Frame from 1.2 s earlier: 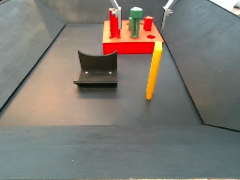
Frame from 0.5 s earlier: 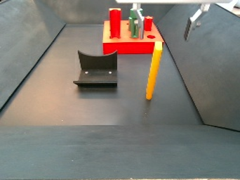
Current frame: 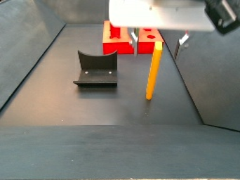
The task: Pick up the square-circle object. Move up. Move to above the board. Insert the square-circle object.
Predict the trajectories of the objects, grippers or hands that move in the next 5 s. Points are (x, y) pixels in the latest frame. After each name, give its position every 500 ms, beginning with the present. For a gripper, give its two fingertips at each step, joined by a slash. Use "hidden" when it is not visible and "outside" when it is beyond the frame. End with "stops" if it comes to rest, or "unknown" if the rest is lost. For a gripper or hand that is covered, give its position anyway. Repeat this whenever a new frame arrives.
yellow two-pronged square-circle peg: (154, 70) (155, 70) (159, 70) (160, 61) (160, 52) (159, 36) (158, 21) (153, 11) (150, 6) hidden hidden
gripper: (138, 55)/(173, 58) (148, 60)/(164, 62) (152, 61)/(167, 62) (150, 59)/(165, 60) (152, 43)/(169, 44) (151, 18)/(169, 19) outside outside outside outside outside

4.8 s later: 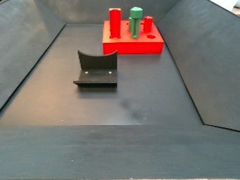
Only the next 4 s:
yellow two-pronged square-circle peg: hidden hidden (132, 0) (135, 1) (140, 2) (142, 5) (147, 9) (147, 10) (146, 11)

